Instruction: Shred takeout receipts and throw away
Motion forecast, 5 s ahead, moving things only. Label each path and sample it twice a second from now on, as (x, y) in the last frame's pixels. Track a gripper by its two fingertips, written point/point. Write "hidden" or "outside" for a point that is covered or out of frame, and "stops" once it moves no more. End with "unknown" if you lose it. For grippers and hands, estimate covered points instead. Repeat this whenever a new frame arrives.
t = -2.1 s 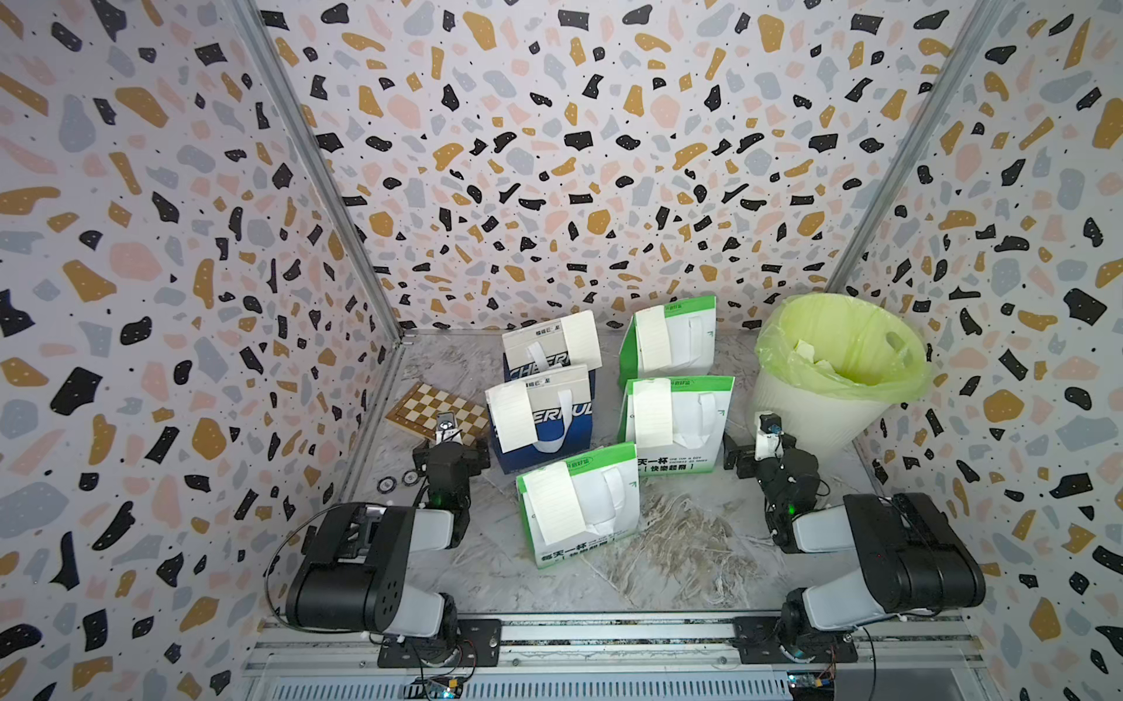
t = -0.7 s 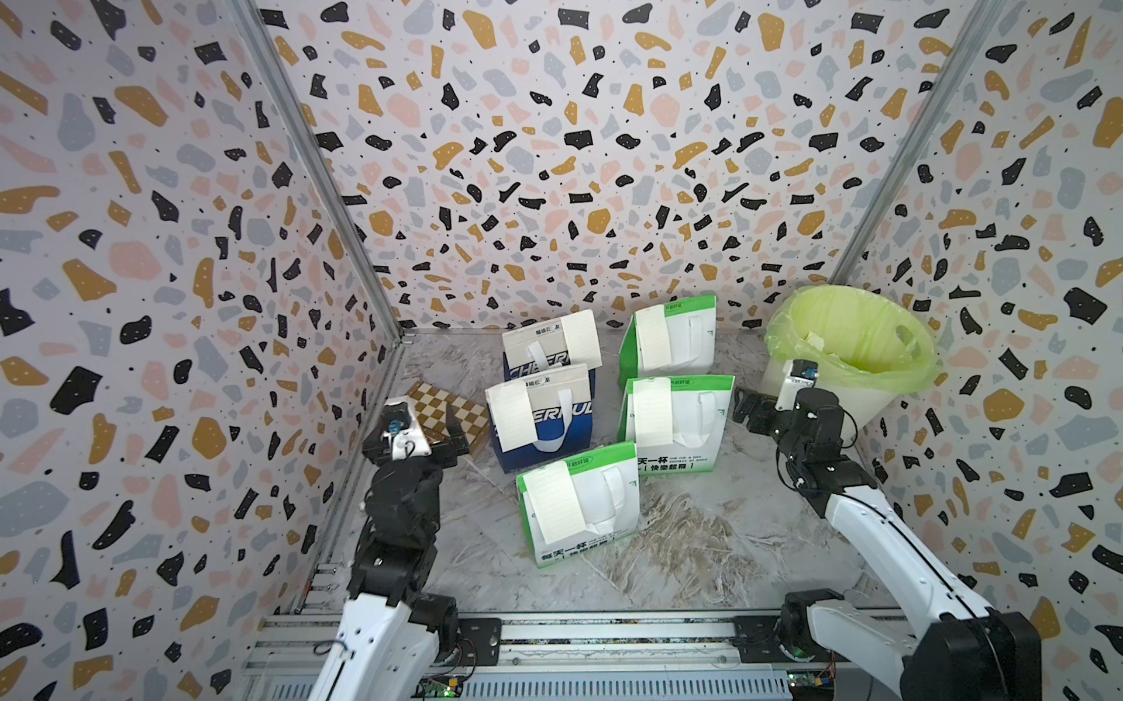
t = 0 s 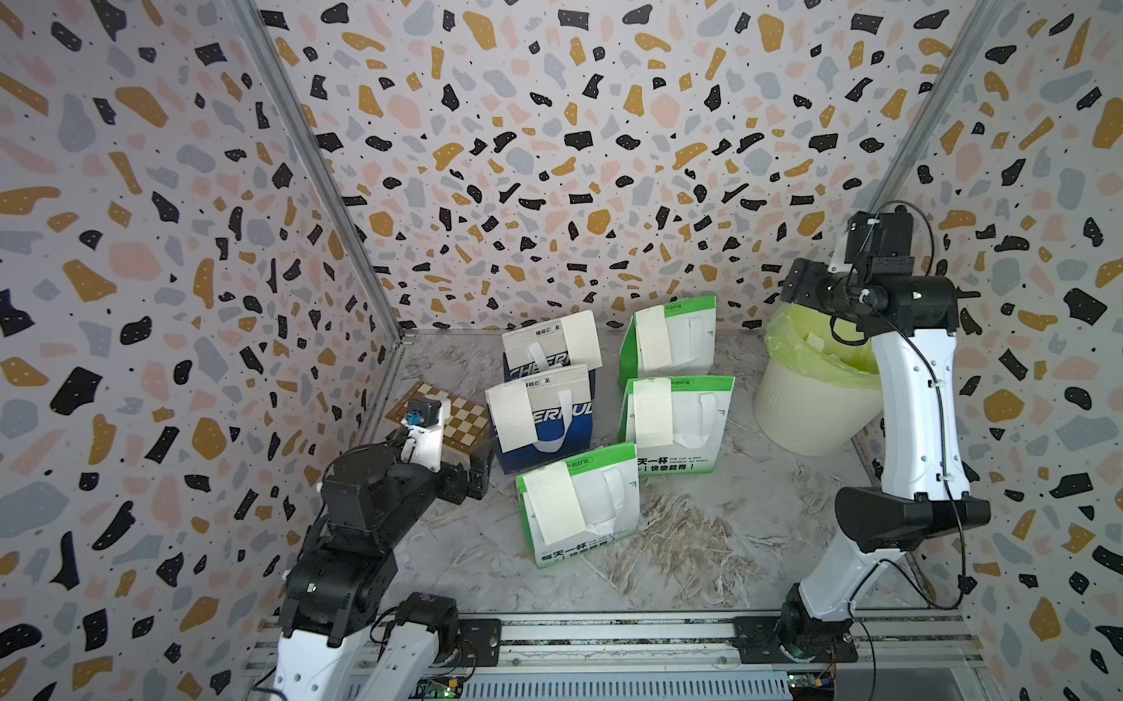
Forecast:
white bin with green liner: (844, 373) (844, 375) (845, 376) (851, 384) (848, 403) (825, 412) stops
robot's left gripper: (441, 424)/(495, 440) (472, 426)/(519, 447) (478, 434)/(521, 456) (481, 436)/(522, 457) (484, 437)/(523, 457) (493, 447)/(533, 477) (511, 470)/(529, 497) (517, 475)/(526, 491) (528, 485)/(530, 488) (537, 486)/(537, 487) (539, 488)/(539, 489)
robot's right gripper: (784, 279)/(830, 295) (780, 321)/(819, 332) (783, 339)/(803, 343) (793, 340)/(797, 340) (794, 348)/(795, 349) (756, 378)/(768, 378) (719, 369)/(753, 366) (615, 443)/(635, 424) (590, 469)/(605, 450) (577, 467)/(589, 451) (584, 489)/(593, 471)

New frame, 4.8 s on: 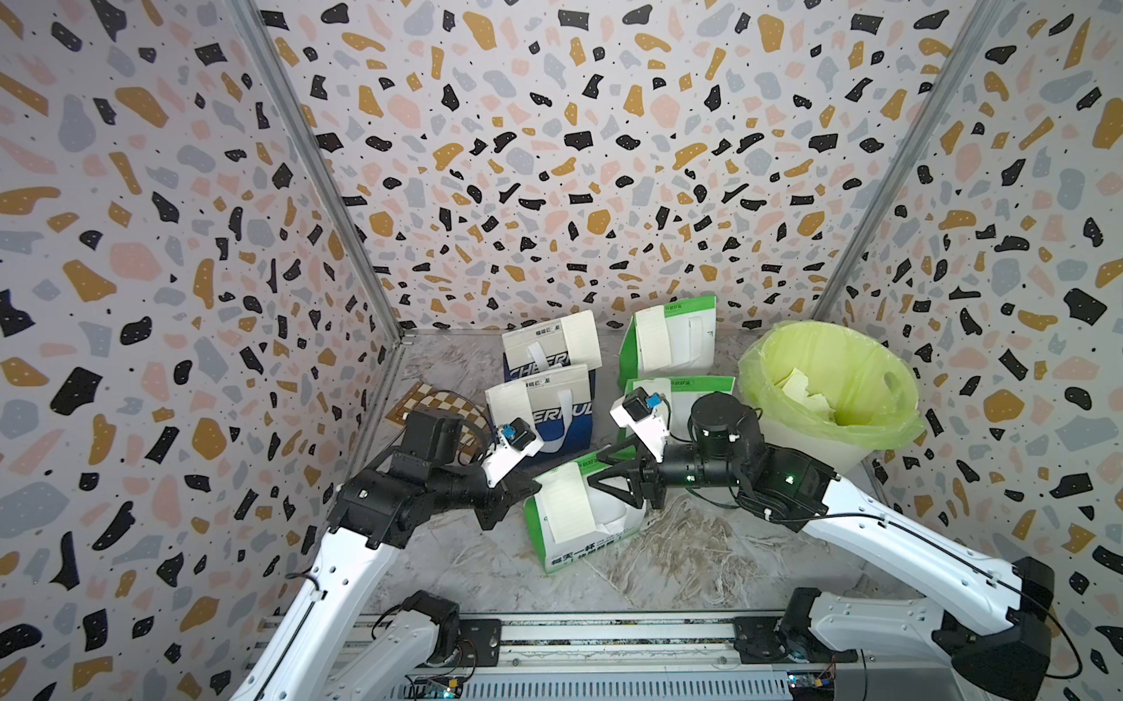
white paper receipt: (565, 505) (568, 505) (570, 506) (572, 508) (573, 502) (575, 501) (576, 503) (576, 494) (621, 468) stops
robot's left gripper: (538, 486)/(539, 487) (540, 493)/(540, 494) (541, 492)/(542, 492) (541, 492)/(541, 493) (530, 486)/(538, 504) (533, 473)/(542, 489) (546, 474)/(548, 477) (547, 466)/(551, 472) (546, 448)/(559, 476) (574, 428)/(582, 452) (601, 443)/(604, 455)
robot's right gripper: (586, 474)/(595, 454) (575, 490)/(585, 473) (560, 486)/(567, 474) (547, 484)/(552, 477) (551, 469)/(551, 468) (553, 470)/(553, 470) (554, 471)/(554, 470) (555, 470)/(555, 469) (604, 441)/(604, 441) (604, 449)/(604, 449) (601, 453)/(601, 452)

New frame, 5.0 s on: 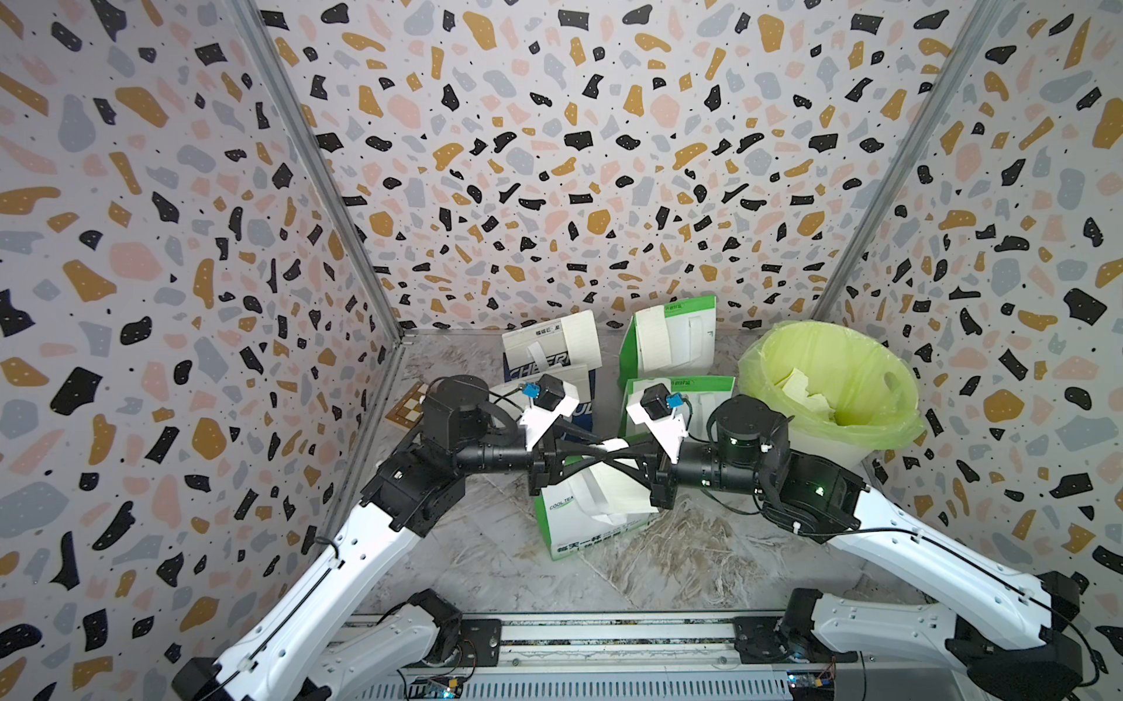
robot's right gripper: (601, 453)/(601, 452) (601, 452)/(601, 451) (608, 461)/(617, 441) (603, 451)/(609, 438) (604, 450)/(604, 449) (613, 444)/(613, 444) (612, 444)/(612, 443) (611, 444)/(611, 444) (609, 444)/(609, 444) (608, 438)/(608, 438) (618, 428)/(618, 428)

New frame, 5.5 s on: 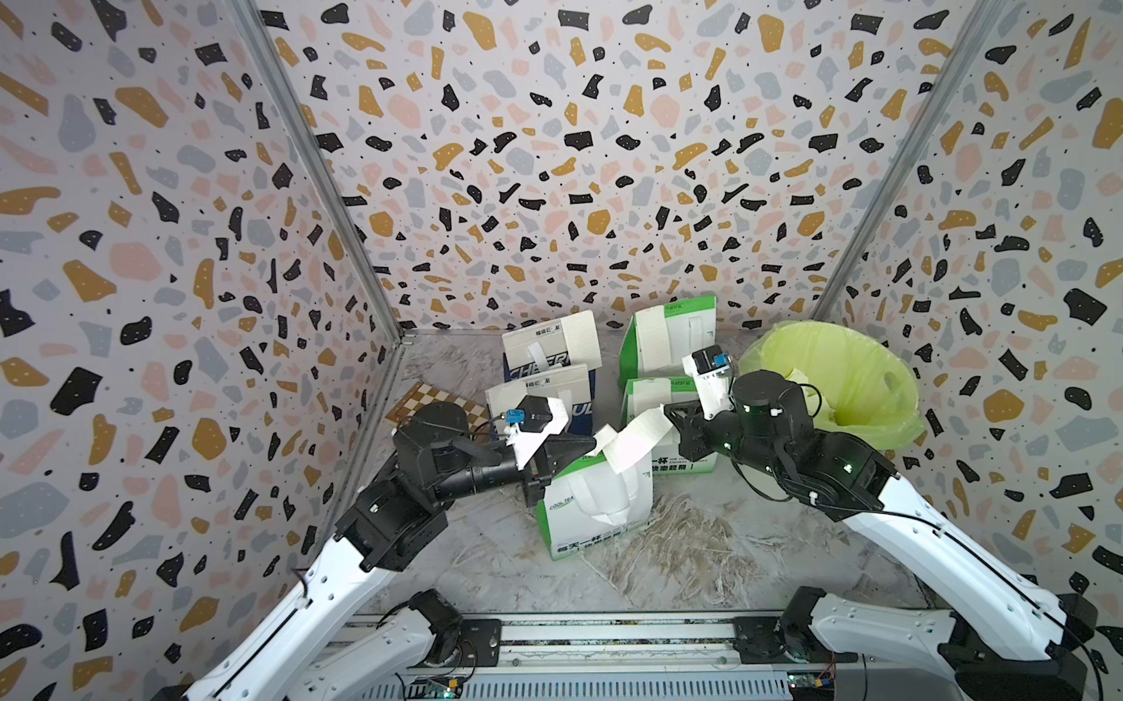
white paper receipt: (633, 438) (623, 457) (612, 475) (612, 474) (612, 473) (610, 456) (608, 438) (608, 434) (611, 438) (611, 438) (622, 436)
robot's right gripper: (664, 405)/(665, 405) (695, 395)/(697, 394) (628, 435)/(645, 418) (616, 463)/(628, 453) (611, 467)/(618, 458) (615, 462)/(615, 462) (618, 454)/(623, 449) (603, 452)/(610, 445) (614, 445)/(624, 429) (606, 449)/(615, 433) (607, 432)/(607, 432)

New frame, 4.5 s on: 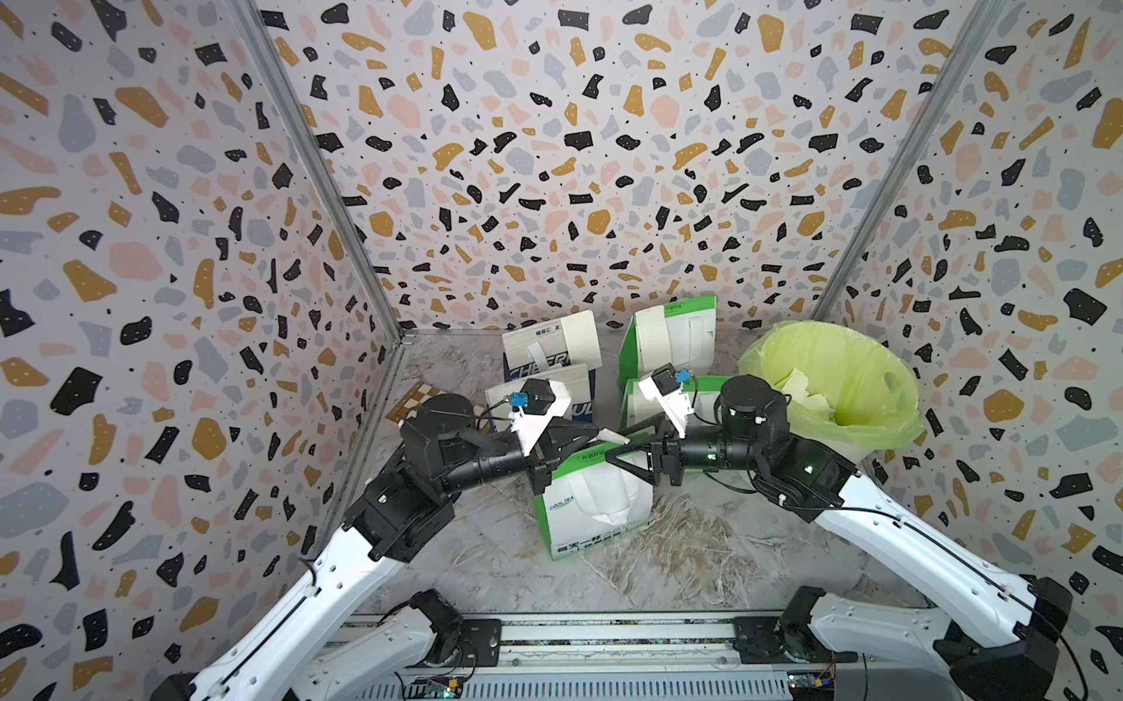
white paper receipt: (611, 438) (622, 436) (634, 434) (640, 432) (642, 430) (640, 447) (645, 442) (705, 409) (726, 386) (792, 381) (806, 393)
torn white receipt piece: hidden hidden hidden hidden hidden hidden hidden (633, 459) (651, 449) (673, 441) (677, 440)
robot's left gripper: (596, 429)/(597, 430) (595, 428)/(595, 429) (586, 403)/(612, 457) (622, 426)/(629, 458) (627, 439)/(627, 440) (627, 446)/(627, 448) (631, 447)/(631, 449) (639, 449)/(639, 451) (656, 443)/(656, 445) (684, 432)/(684, 434) (686, 436)/(687, 437)
robot's right gripper: (606, 449)/(615, 433) (607, 432)/(607, 432) (624, 430)/(624, 430) (631, 439)/(631, 439) (630, 435)/(630, 434) (636, 415)/(636, 414) (642, 414)/(642, 413) (697, 377)/(698, 377) (705, 372)/(705, 372) (823, 314)/(823, 314) (799, 347)/(830, 361)

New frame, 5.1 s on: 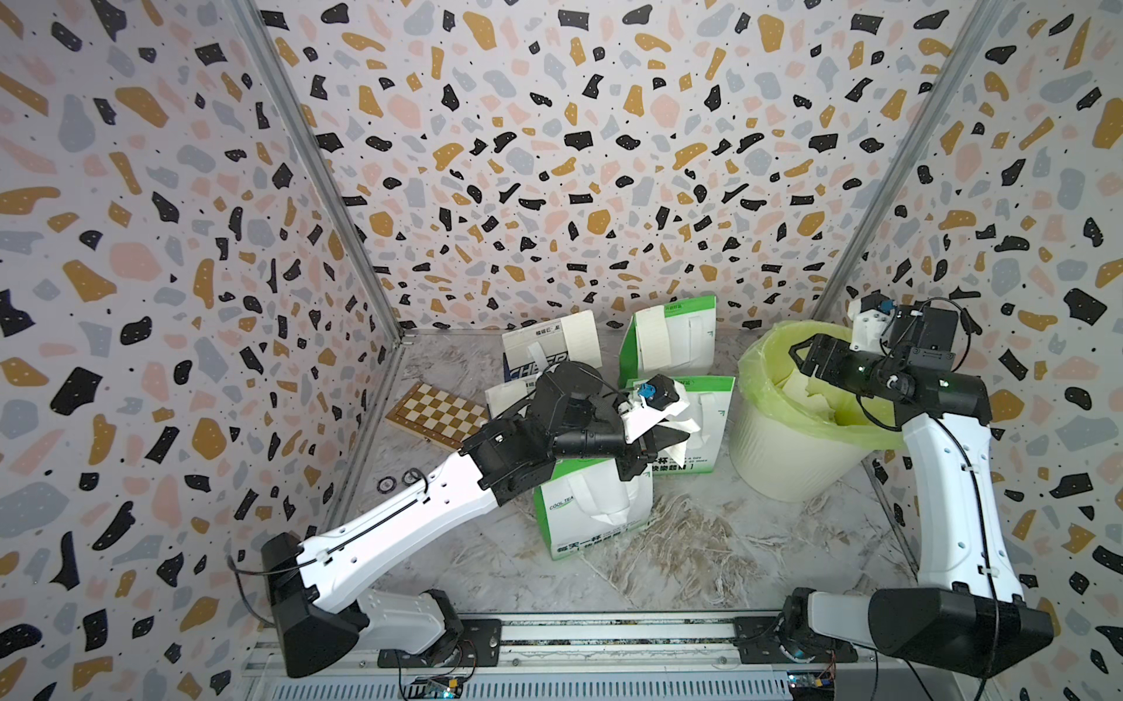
torn white receipt piece: (677, 440) (677, 440) (677, 440) (676, 439) (691, 423) (798, 349) (798, 389) hidden hidden hidden hidden
robot's left gripper: (686, 436)/(687, 437) (687, 436)/(688, 437) (686, 436)/(686, 437) (685, 437)/(686, 438) (675, 416)/(692, 457) (634, 383)/(667, 437) (619, 364)/(645, 404) (641, 355)/(659, 385) (641, 373)/(651, 391) (641, 389)/(642, 390) (644, 392)/(645, 393)
robot's right gripper: (793, 347)/(825, 361) (748, 353)/(767, 346) (709, 407)/(714, 389) (676, 426)/(680, 417) (686, 408)/(686, 408) (808, 338)/(808, 338) (795, 356)/(830, 368) (741, 341)/(767, 343) (683, 386)/(707, 384) (664, 390)/(689, 389) (653, 385)/(671, 384)

